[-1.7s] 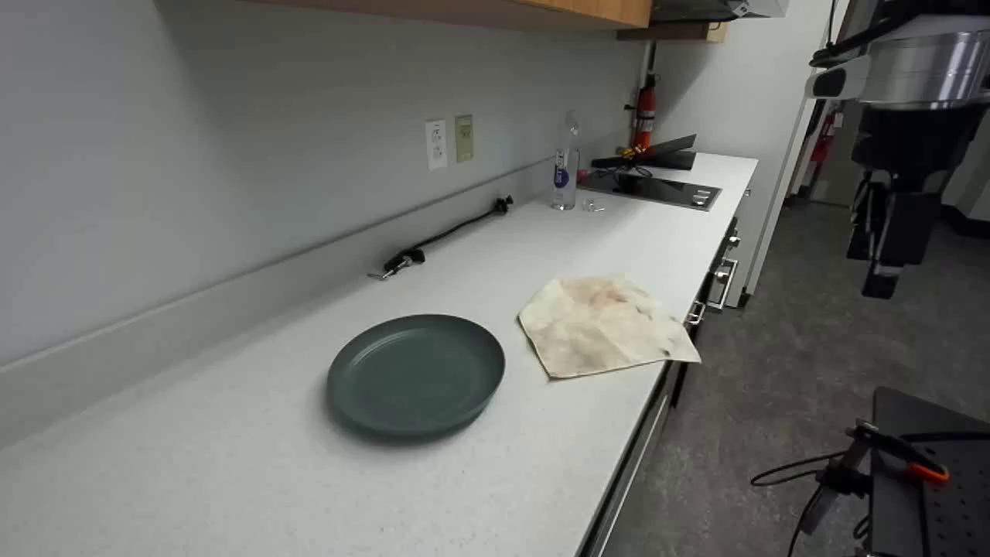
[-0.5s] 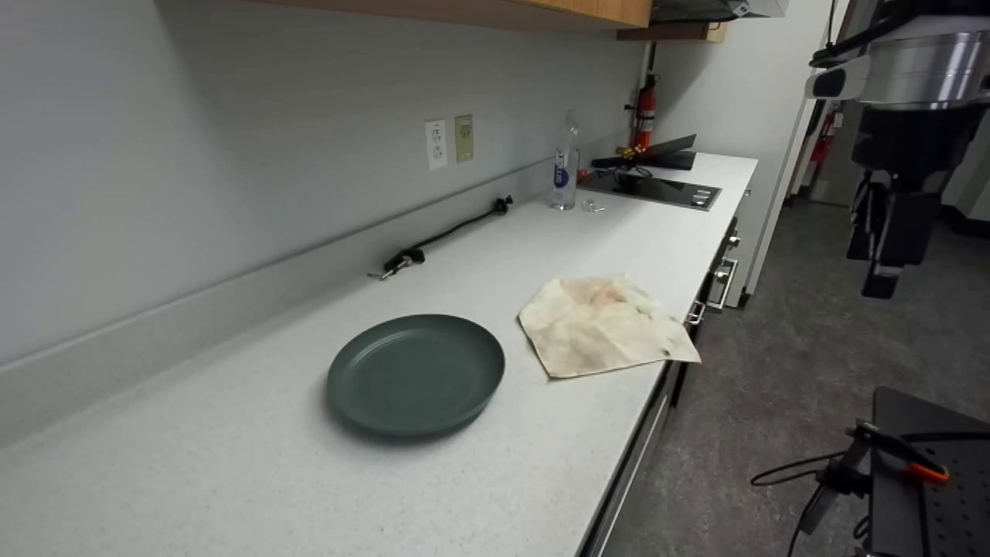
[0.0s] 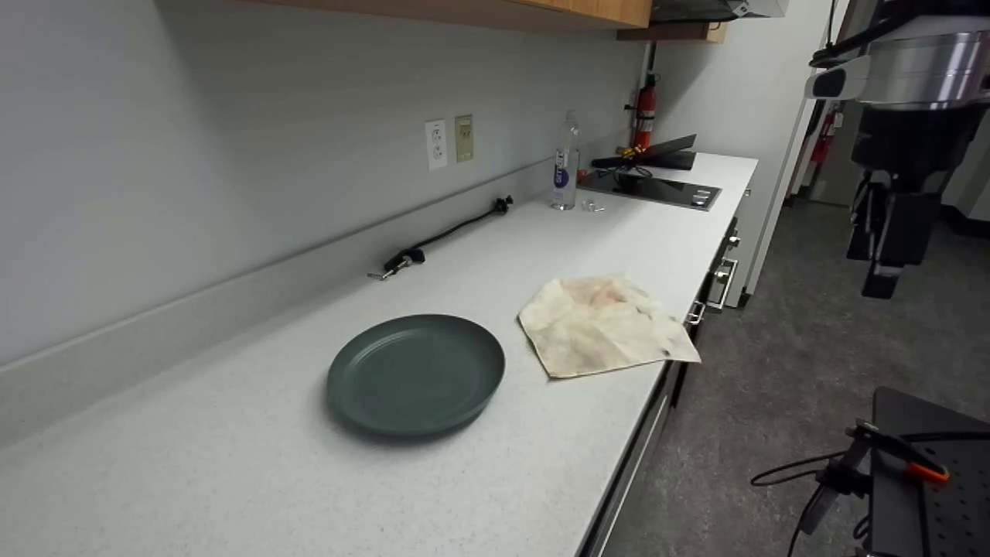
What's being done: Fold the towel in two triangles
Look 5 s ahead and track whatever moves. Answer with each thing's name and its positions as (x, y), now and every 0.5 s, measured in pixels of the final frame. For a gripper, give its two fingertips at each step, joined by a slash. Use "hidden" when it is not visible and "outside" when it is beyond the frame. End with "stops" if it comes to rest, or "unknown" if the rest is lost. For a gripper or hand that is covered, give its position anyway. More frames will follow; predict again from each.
gripper: (858, 256)/(874, 291) (858, 256)/(874, 291) (858, 256)/(874, 292) (858, 257)/(874, 292) (858, 258)/(874, 293) (837, 260)/(849, 295) (728, 324)/(722, 360) (707, 336)/(698, 371) (712, 334)/(703, 368) (733, 327)/(720, 357) (729, 332)/(718, 357)

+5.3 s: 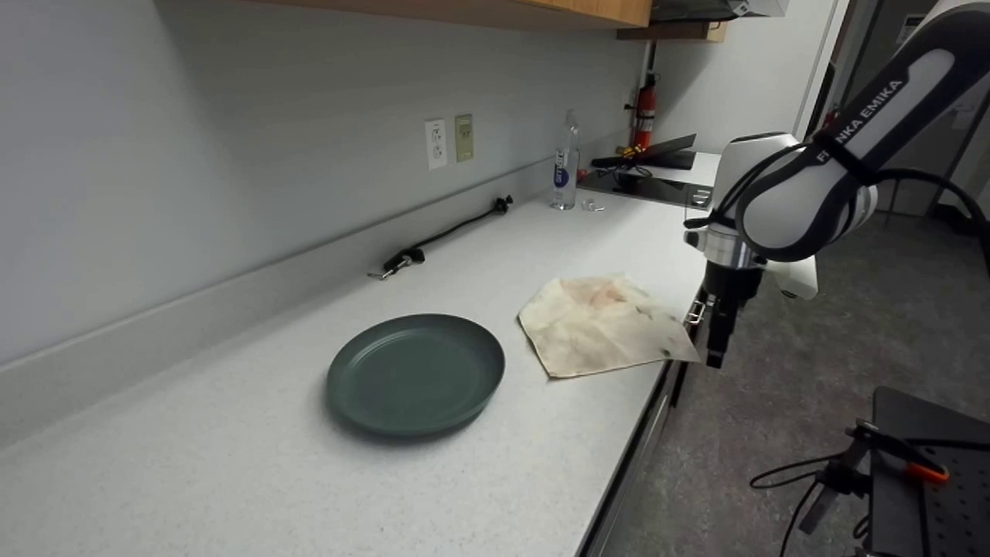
gripper: (720, 339)/(715, 365) (706, 347)/(706, 373) (699, 351)/(697, 376) (694, 353)/(691, 373) (691, 361)/(690, 366) (697, 354)/(695, 365) (695, 348)/(696, 372) (690, 359)/(699, 381) (692, 359)/(699, 378) (689, 332)/(681, 354) (685, 342)/(680, 365)

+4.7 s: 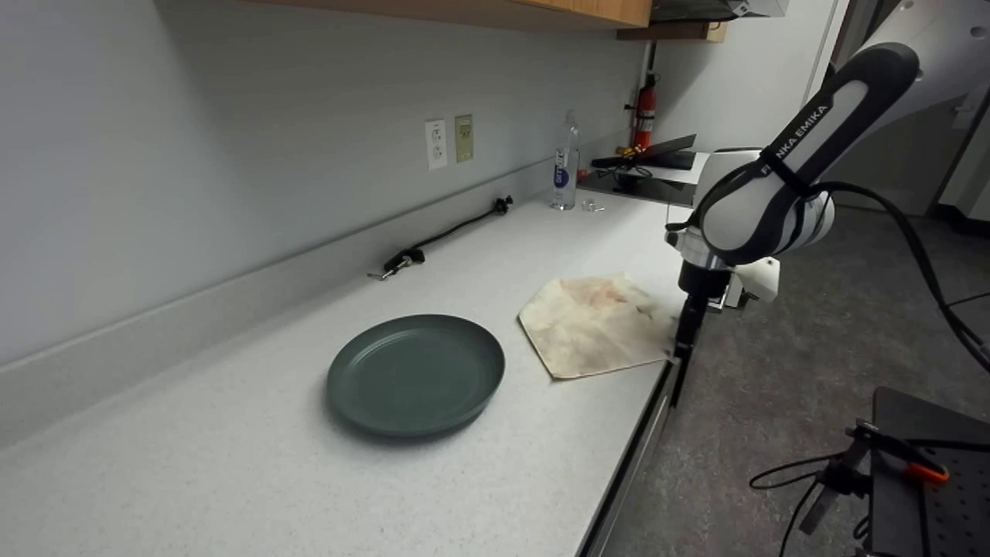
gripper: (689, 334)/(681, 356) (684, 346)/(681, 367) (683, 347)/(682, 357) (685, 361)/(685, 361) (691, 351)/(691, 351) (715, 346)/(715, 346) (730, 302)/(730, 302) (685, 291)/(684, 292) (643, 277)/(642, 277) (613, 272)/(612, 272) (586, 277)/(585, 277)

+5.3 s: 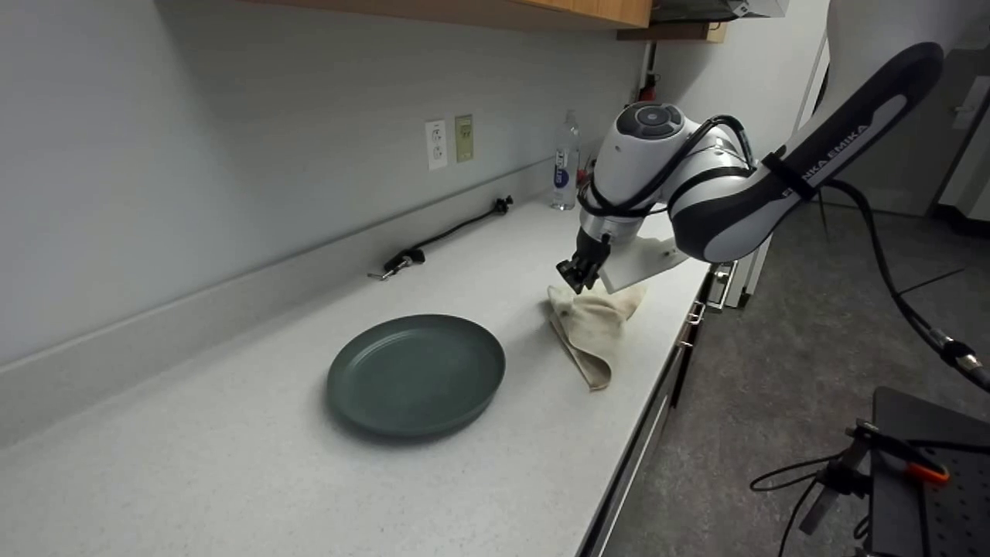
gripper: (585, 285)/(575, 289) (598, 280)/(567, 294) (620, 276)/(582, 293) (638, 273)/(601, 290) (640, 273)/(603, 290) (645, 268)/(607, 283) (661, 266)/(622, 277) (670, 279)/(629, 281) stops

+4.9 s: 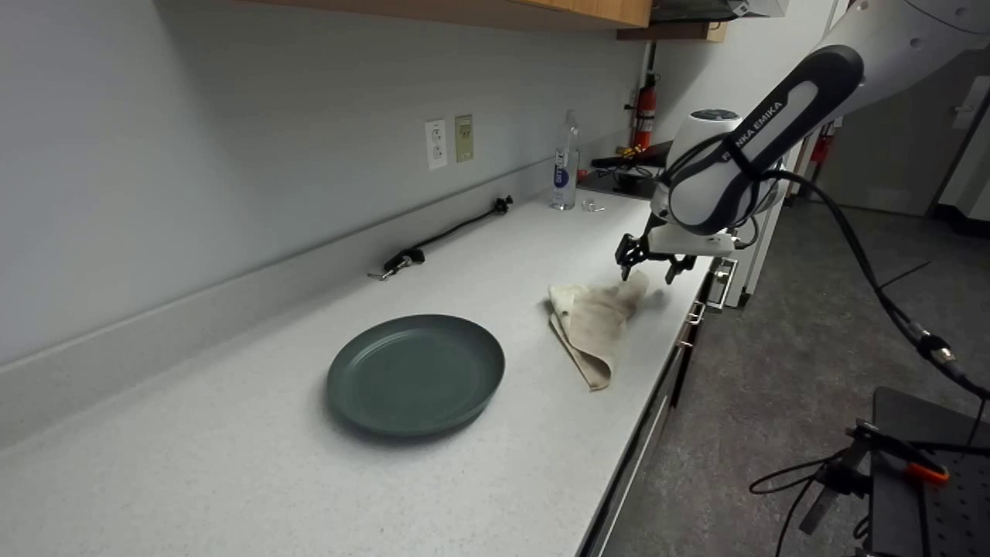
stained cream towel: (594, 325) (594, 325) (594, 325) (594, 325) (593, 324) (592, 324) (591, 325) (590, 327) (588, 332) (591, 341) (592, 347)
gripper: (666, 281)/(625, 278) (666, 281)/(625, 279) (659, 287)/(619, 285) (640, 285)/(612, 283) (625, 283)/(621, 283) (611, 264)/(610, 264) (610, 269)/(609, 269) (598, 286)/(597, 286) (602, 315)/(602, 316) (615, 350)/(615, 351) (611, 354)/(610, 355)

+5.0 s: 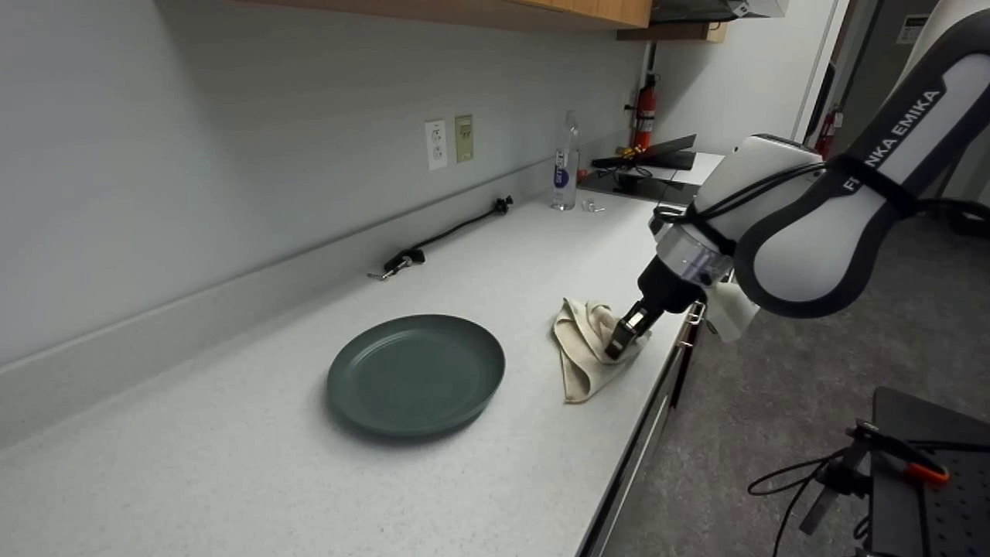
gripper: (611, 354)/(610, 355) (596, 340)/(596, 341) (582, 329)/(581, 330) (581, 350)/(581, 351) (596, 351)/(587, 363) (605, 340)/(586, 365) (600, 327)/(580, 352) (627, 298)/(608, 325) (640, 271)/(625, 302) (645, 253)/(633, 285) (658, 240)/(645, 268)

